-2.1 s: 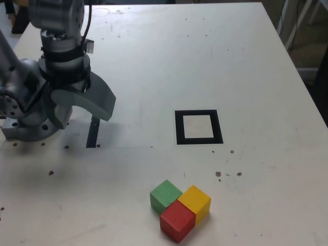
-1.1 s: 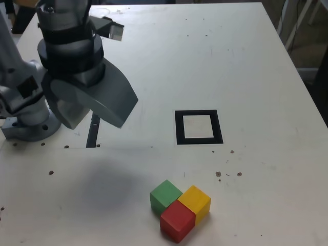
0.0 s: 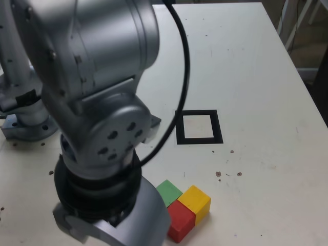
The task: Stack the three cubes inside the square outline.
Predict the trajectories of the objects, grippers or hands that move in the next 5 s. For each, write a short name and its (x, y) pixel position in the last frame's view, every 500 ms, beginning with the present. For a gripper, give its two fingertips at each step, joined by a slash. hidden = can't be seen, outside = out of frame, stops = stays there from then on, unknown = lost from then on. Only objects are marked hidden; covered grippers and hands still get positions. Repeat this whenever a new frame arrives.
gripper: outside/(94, 223) outside/(130, 242) outside/(128, 233) outside/(139, 230) outside/(149, 226) outside/(151, 227) (197, 243)/(160, 222) (185, 239)/(161, 226) (181, 224)/(159, 213) (192, 167)/(168, 158) (204, 113)/(183, 107)

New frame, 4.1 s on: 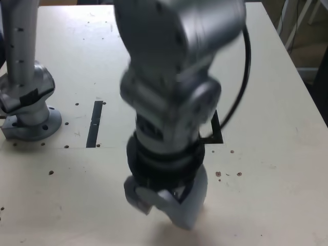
red cube: hidden hidden hidden (198, 103) (196, 115) (197, 120) (197, 120) (197, 120) hidden hidden hidden
gripper: (184, 216)/(161, 205) (195, 153)/(172, 145) (202, 110)/(182, 104) (209, 114)/(190, 112) (204, 126)/(187, 123) (216, 132)/(187, 129) (230, 126)/(185, 121) (227, 123)/(175, 119) (227, 154)/(171, 156) (208, 175)/(156, 186) (214, 187)/(170, 210)

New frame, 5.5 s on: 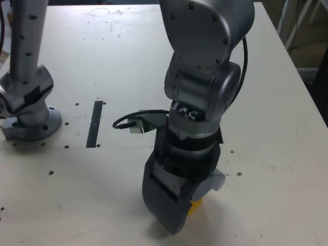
yellow cube: (187, 196) (187, 196) (188, 193) (189, 189) (181, 186) (181, 196) (180, 185) (168, 147) (169, 106) (184, 94) (195, 99)
gripper: (204, 194)/(167, 219) (204, 194)/(174, 218) (191, 198)/(176, 210) (189, 199)/(180, 206) (178, 195)/(172, 199) (175, 203)/(168, 206) (174, 194)/(167, 196) (165, 153)/(157, 154) (168, 113)/(160, 113) (184, 102)/(177, 101) (194, 107)/(186, 106)

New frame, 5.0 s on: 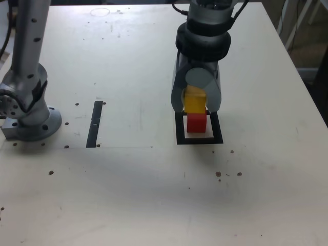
yellow cube: (195, 99) (197, 99) (198, 101) (197, 101) (196, 103) (193, 104) (196, 104) stops
gripper: (194, 107)/(186, 106) (196, 108)/(189, 107) (201, 114)/(192, 113) (195, 110)/(187, 109) (196, 111)/(188, 110) (203, 115)/(184, 112) (209, 115)/(188, 112) (228, 117)/(185, 110) (221, 103)/(175, 95) (191, 83)/(151, 82) (198, 89)/(161, 94)

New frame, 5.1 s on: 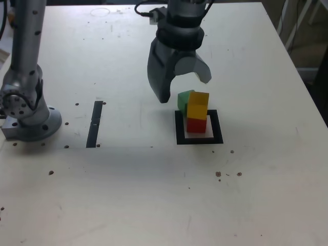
green cube: (189, 104) (189, 104) (189, 104) (192, 103) (194, 93) (184, 60) (183, 62) (196, 75) (198, 80) (197, 84) (197, 86)
gripper: (198, 93)/(162, 97) (198, 100)/(166, 104) (192, 107)/(169, 110) (190, 109)/(175, 112) (186, 99)/(180, 101) (182, 58)/(174, 58) (182, 69)/(172, 67) (199, 80)/(190, 78) (199, 87)/(189, 84) (200, 89)/(188, 86) (207, 94)/(188, 89)

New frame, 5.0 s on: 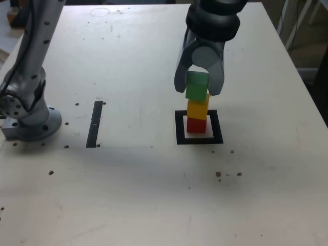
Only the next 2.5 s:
gripper: (207, 94)/(188, 89) (222, 100)/(185, 90) (226, 84)/(179, 73) (182, 53)/(129, 46) (127, 88)/(80, 75) (107, 115)/(63, 104)

